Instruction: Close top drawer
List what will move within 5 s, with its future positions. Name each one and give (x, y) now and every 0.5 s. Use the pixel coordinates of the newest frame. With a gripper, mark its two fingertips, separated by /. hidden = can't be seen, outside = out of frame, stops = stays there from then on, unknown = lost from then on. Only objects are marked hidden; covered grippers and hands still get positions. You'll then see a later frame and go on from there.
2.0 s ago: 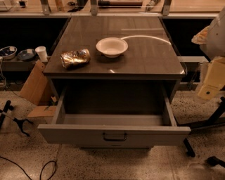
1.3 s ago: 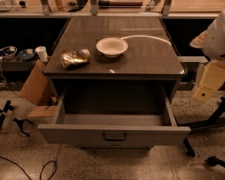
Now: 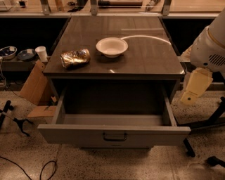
reacher tool with green handle: (8, 117) (8, 117) (8, 117) (8, 117) (14, 110) (24, 99) (28, 96) stops
robot gripper: (181, 57)/(183, 105) (182, 67)/(186, 115) (183, 79)/(190, 127) (185, 90)/(195, 139) (189, 100)/(201, 151) (194, 110)/(207, 162) (196, 117)/(212, 171) (191, 129)/(210, 179) (182, 145)/(203, 179) (175, 148)/(189, 172) (168, 150)/(174, 164)

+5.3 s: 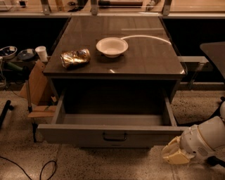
grey drawer with black handle: (114, 118) (114, 118) (114, 117) (114, 114) (114, 111) (114, 108) (114, 106) (114, 105) (114, 103) (114, 102) (114, 100)
robot gripper: (163, 152)/(165, 159) (165, 148)/(167, 153) (166, 144)/(169, 148) (166, 139)/(168, 143) (163, 133)/(165, 136) (158, 129)/(160, 132) (156, 127)/(158, 130) (159, 123)/(160, 126) (161, 121)/(162, 123) (162, 116)/(163, 119) (162, 112)/(163, 115)

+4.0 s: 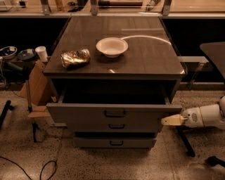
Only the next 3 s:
grey drawer with black handle: (114, 103) (114, 102) (114, 100) (114, 99) (114, 98) stops
robot gripper: (161, 121)/(162, 123) (162, 116)/(163, 119) (162, 112)/(163, 115) (162, 109)/(163, 111) (161, 107)/(161, 109) (159, 105)/(159, 107) (156, 103)/(156, 105)

